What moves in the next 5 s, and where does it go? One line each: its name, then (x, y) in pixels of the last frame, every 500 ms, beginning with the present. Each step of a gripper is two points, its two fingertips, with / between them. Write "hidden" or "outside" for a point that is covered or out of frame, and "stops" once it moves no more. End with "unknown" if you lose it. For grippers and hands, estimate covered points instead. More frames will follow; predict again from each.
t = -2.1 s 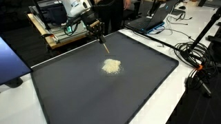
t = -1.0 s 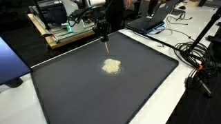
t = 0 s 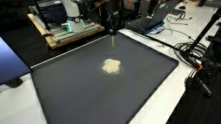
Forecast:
wooden stick: (113, 41) (112, 43) (112, 45) (111, 48) (110, 54) (109, 58) (109, 62) (108, 62) (108, 63) (109, 60) (109, 56)
gripper: (112, 35)/(113, 35) (113, 37)/(113, 36) (112, 38)/(113, 37) (110, 42)/(111, 42) (109, 49)/(110, 48) (109, 54)/(110, 53) (108, 59)/(109, 58) (108, 60)/(109, 59) (108, 59)/(109, 58) (109, 57)/(110, 56) (109, 50)/(110, 50)

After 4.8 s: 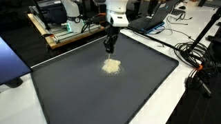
wooden stick: (109, 58) (109, 54) (108, 53) (106, 52) (106, 56) (107, 61) (109, 63) (112, 63) (116, 62) (119, 60) (119, 56)
gripper: (109, 53)/(110, 52) (109, 49)/(110, 48) (109, 48)/(110, 47) (105, 48)/(106, 47) (101, 53)/(102, 51) (103, 60)/(104, 58) (102, 64)/(103, 62) (107, 63)/(107, 61) (115, 61)/(116, 59) (119, 56)/(120, 55) (120, 52)/(121, 51)

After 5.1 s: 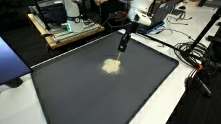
wooden stick: (119, 56) (120, 55) (119, 55) (116, 54) (116, 51) (117, 49) (114, 48) (112, 46) (111, 42) (109, 43) (108, 45)
gripper: (120, 51)/(121, 51) (122, 50)/(123, 50) (120, 50)/(120, 50) (117, 49)/(117, 49) (113, 47)/(114, 47) (115, 45)/(115, 44) (111, 45)/(112, 44) (108, 41)/(110, 40) (108, 37)/(110, 37) (107, 37)/(109, 37) (107, 40)/(109, 39)

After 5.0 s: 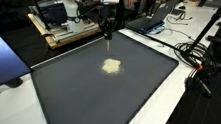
wooden stick: (108, 45) (110, 51) (113, 57) (113, 60) (112, 61) (112, 62) (112, 61) (113, 60) (114, 55) (114, 51) (116, 50)
gripper: (107, 40)/(109, 39) (110, 46)/(111, 45) (112, 52)/(113, 52) (113, 56)/(114, 55) (112, 58)/(113, 57) (112, 58)/(113, 57) (112, 58)/(113, 57) (114, 55)/(115, 55) (115, 50)/(116, 49) (117, 45)/(117, 45) (118, 45)/(118, 45)

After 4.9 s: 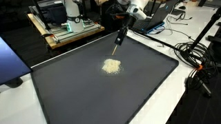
wooden stick: (115, 50) (119, 52) (122, 56) (123, 59) (126, 55) (124, 53) (120, 54) (115, 55) (109, 55) (105, 53) (106, 56)
gripper: (117, 44)/(118, 44) (122, 47)/(122, 47) (125, 51)/(125, 51) (126, 53)/(126, 54) (130, 50)/(130, 50) (128, 47)/(128, 47) (122, 49)/(122, 48) (115, 51)/(116, 49) (106, 52)/(107, 50) (101, 52)/(102, 50) (102, 53)/(102, 51)

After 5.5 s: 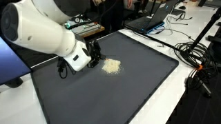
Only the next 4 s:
wooden stick: (107, 59) (106, 63) (105, 66) (104, 65) (104, 63) (103, 62) (104, 59) (106, 55) (107, 51)
gripper: (101, 59)/(102, 57) (99, 66)/(99, 64) (99, 69)/(99, 67) (98, 64)/(99, 63) (98, 62)/(98, 60) (98, 61)/(98, 59) (99, 57)/(100, 55) (101, 51)/(102, 50) (103, 47)/(104, 46)

